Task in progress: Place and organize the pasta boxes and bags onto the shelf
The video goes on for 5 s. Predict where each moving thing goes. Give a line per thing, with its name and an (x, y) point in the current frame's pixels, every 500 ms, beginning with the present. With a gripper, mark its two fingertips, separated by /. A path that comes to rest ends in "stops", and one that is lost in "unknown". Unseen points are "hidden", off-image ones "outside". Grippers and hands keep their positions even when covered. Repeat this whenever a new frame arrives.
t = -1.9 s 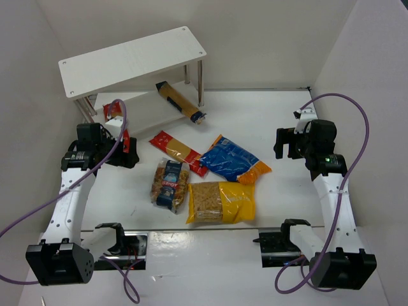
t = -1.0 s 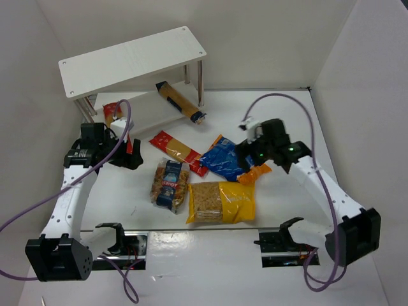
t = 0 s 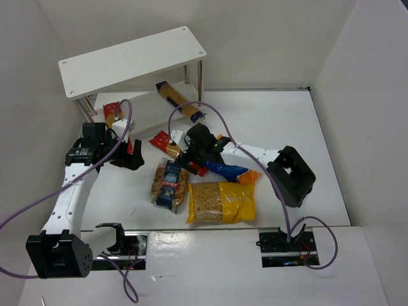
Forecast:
red spaghetti pack: (179, 152) (179, 152) (179, 152) (177, 153) (186, 159) (194, 161) (199, 165) (202, 168) stops
robot's right gripper: (187, 169)/(195, 150) (193, 165)/(201, 148) (189, 169)/(195, 151) (184, 158)/(185, 155) (192, 151)/(194, 145) (198, 153)/(200, 149) (195, 147)/(203, 131) (209, 175)/(217, 157) (205, 185)/(210, 166) (205, 184)/(211, 165) (208, 181)/(214, 163)

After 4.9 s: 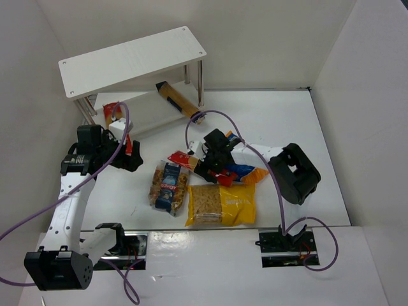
red spaghetti pack: (202, 168) (201, 167) (199, 175) (201, 171) (199, 169) (198, 169) (197, 171) (199, 175) (191, 165) (170, 148) (149, 135)
clear pasta bag with dark blue label: (168, 188) (168, 189) (162, 203) stops
robot's left gripper: (123, 153)/(142, 161) (123, 153)/(142, 161) (124, 153)/(143, 161) (140, 153)/(155, 169) (159, 159)/(167, 180) (171, 159)/(175, 182) (183, 160)/(183, 183) (188, 177)/(187, 181) (179, 170)/(180, 176) (166, 157)/(170, 161) (144, 144)/(150, 146)
robot's right gripper: (208, 180)/(214, 163) (208, 175)/(210, 171) (205, 182)/(205, 176) (205, 179)/(206, 173) (206, 171)/(205, 166) (206, 171)/(205, 166) (203, 172)/(201, 166) (201, 169)/(199, 164) (214, 154)/(215, 140) (227, 158)/(234, 139) (241, 155)/(254, 138)

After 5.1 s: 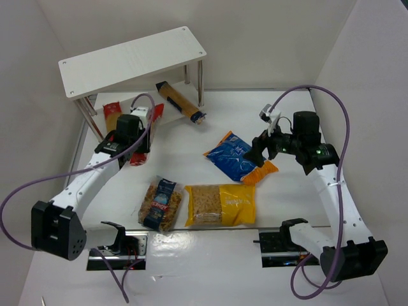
red spaghetti pack: (147, 134) (139, 128) (134, 123) (133, 120) (132, 119) (132, 119) (132, 121) stops
robot's left gripper: (143, 142)/(150, 143) (138, 134)/(145, 134) (133, 131)/(139, 129) (131, 124)/(138, 122) (130, 125)/(137, 123) (130, 126)/(136, 124) (122, 129)/(139, 125) (134, 135)/(156, 137) (140, 142)/(160, 151) (115, 150)/(137, 154) (112, 151)/(133, 154)
robot's right gripper: (243, 155)/(256, 139) (250, 153)/(264, 139) (250, 153)/(264, 139) (249, 153)/(263, 139) (249, 154)/(263, 139) (249, 154)/(263, 139) (249, 154)/(263, 138) (250, 155)/(263, 139) (258, 150)/(277, 140) (280, 148)/(304, 147) (283, 148)/(307, 148)

